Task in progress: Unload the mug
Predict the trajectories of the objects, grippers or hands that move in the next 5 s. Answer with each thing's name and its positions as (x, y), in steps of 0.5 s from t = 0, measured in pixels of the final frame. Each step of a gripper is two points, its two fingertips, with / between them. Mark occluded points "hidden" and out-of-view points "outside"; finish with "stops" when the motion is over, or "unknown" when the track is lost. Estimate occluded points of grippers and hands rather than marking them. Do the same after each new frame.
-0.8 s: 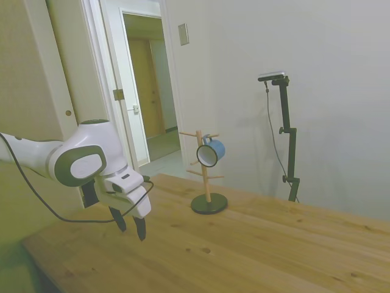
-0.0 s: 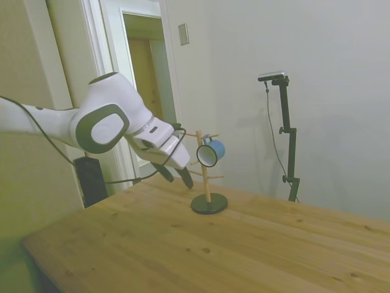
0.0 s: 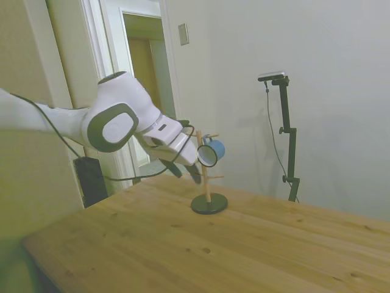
blue mug: (211, 152) (211, 152) (211, 152) (211, 152) (210, 152) (211, 152) (211, 151) (208, 150) (208, 147) (223, 161) (240, 176)
gripper: (195, 184)/(178, 178) (220, 168)/(201, 164) (226, 161)/(208, 158) (229, 157)/(212, 155) (232, 157)/(215, 155) (229, 157)/(216, 155) (223, 155)/(217, 154) (218, 154)/(218, 154) (219, 149)/(219, 149) (236, 149)/(236, 149) (257, 178)/(257, 178)

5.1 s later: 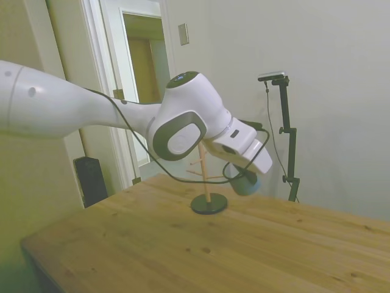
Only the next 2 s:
blue mug: (242, 178) (198, 207) (179, 227) (178, 234) (178, 236)
gripper: (254, 183)/(254, 183) (201, 212)/(201, 212) (189, 231)/(189, 231) (189, 236)/(189, 236) (190, 239)/(190, 239)

